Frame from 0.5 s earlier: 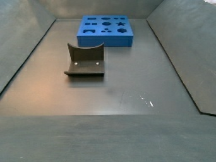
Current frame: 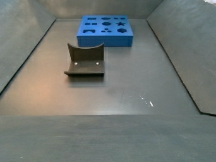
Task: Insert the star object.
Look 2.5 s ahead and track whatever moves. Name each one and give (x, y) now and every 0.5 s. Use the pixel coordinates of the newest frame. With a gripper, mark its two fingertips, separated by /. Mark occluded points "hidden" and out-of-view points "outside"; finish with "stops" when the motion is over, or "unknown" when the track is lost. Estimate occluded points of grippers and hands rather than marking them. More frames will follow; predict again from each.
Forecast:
blue star peg: hidden hidden hidden (121, 12) (120, 17) (119, 22)
robot gripper: outside outside outside (115, 8)/(127, 8) (115, 13)/(126, 14) (114, 19)/(125, 20)

